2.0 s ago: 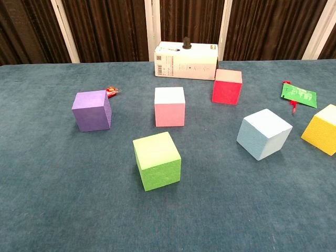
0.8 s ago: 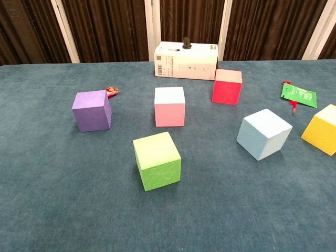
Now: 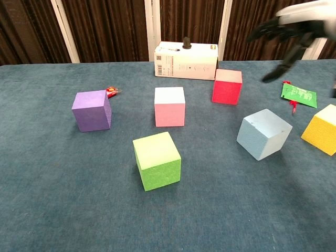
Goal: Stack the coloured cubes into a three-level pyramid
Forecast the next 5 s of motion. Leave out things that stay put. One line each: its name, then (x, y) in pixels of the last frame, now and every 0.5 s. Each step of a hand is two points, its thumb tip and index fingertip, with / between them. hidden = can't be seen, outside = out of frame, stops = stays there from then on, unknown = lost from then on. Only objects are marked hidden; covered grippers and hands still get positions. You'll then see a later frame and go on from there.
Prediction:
red cube: (227, 87) (227, 87) (227, 87) (227, 87) (227, 87) (227, 87) (227, 87) (221, 80) (224, 79) (245, 85) (236, 100)
right robot hand: (264, 80)/(248, 40) (203, 84)/(201, 54) (204, 78)/(206, 49) (212, 82)/(216, 51) (221, 88)/(225, 58) (226, 90)/(228, 64) (223, 92)/(226, 70) (217, 85)/(220, 64) (221, 83)/(219, 61) (244, 91)/(238, 65) (234, 107)/(229, 80)

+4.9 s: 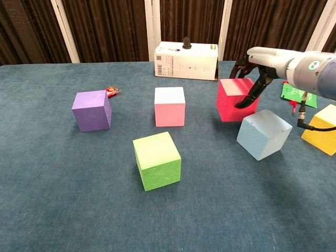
red cube: (238, 100) (226, 102) (216, 104) (209, 104) (205, 103) (202, 104) stops
right robot hand: (237, 107)/(231, 80) (224, 109)/(219, 82) (214, 111)/(211, 86) (206, 111)/(204, 87) (201, 109)/(200, 85) (197, 111)/(197, 86) (196, 112)/(196, 88) (196, 113)/(196, 88) (196, 114)/(195, 89) (197, 115)/(195, 88) (195, 116)/(193, 87)

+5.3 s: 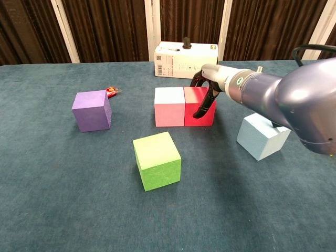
left robot hand: outside outside outside outside outside outside (40, 113)/(58, 69) (78, 110)/(90, 79) (86, 113)/(97, 86) (88, 115)/(97, 91) (88, 114)/(95, 93)
right robot hand: (195, 117)/(192, 87) (193, 112)/(188, 75) (233, 75)/(226, 26) outside outside outside outside outside outside outside outside

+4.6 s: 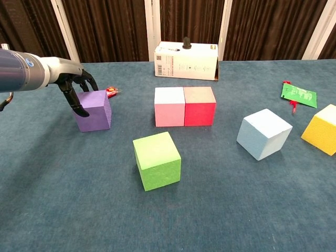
purple cube: (93, 111) (92, 111) (98, 101) (109, 95) (118, 96) (123, 100) (130, 104) (134, 104) (138, 105) (140, 106) (141, 106)
left robot hand: (88, 115)/(97, 91) (88, 114)/(94, 93) (93, 102)/(101, 82) (104, 97)/(115, 76) (113, 98)/(123, 77) (120, 102)/(128, 81) (128, 105)/(135, 85) (133, 105)/(140, 85) (136, 107)/(143, 86) (139, 107)/(145, 86) (140, 108)/(145, 87)

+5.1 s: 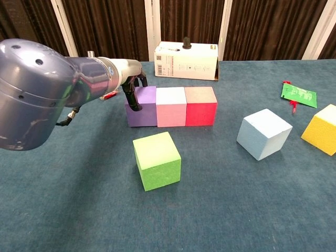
left robot hand: (140, 109)/(145, 87) (140, 110)/(145, 88) (140, 109)/(146, 87) (142, 111)/(148, 87) (141, 110)/(148, 84) (137, 105)/(144, 76) (138, 102)/(146, 71) (117, 72)/(128, 31) outside outside outside
right robot hand: outside outside outside outside outside outside outside outside outside (335, 94)/(321, 53) (335, 105)/(307, 66)

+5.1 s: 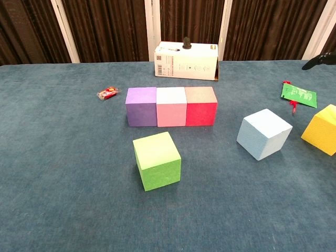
yellow cube: (325, 130) (325, 130) (325, 130) (325, 130) (325, 130) (324, 130) (325, 130) (325, 129) (325, 123) (312, 98) (265, 73)
right robot hand: (335, 108)/(303, 69) (335, 120)/(321, 82) (335, 126)/(320, 92) (335, 128)/(312, 99) (335, 129)/(310, 105) (335, 130)/(312, 109) (335, 130)/(315, 112) (335, 130)/(317, 112) (335, 123)/(319, 106) (328, 100)/(302, 74) (266, 72)/(258, 48)

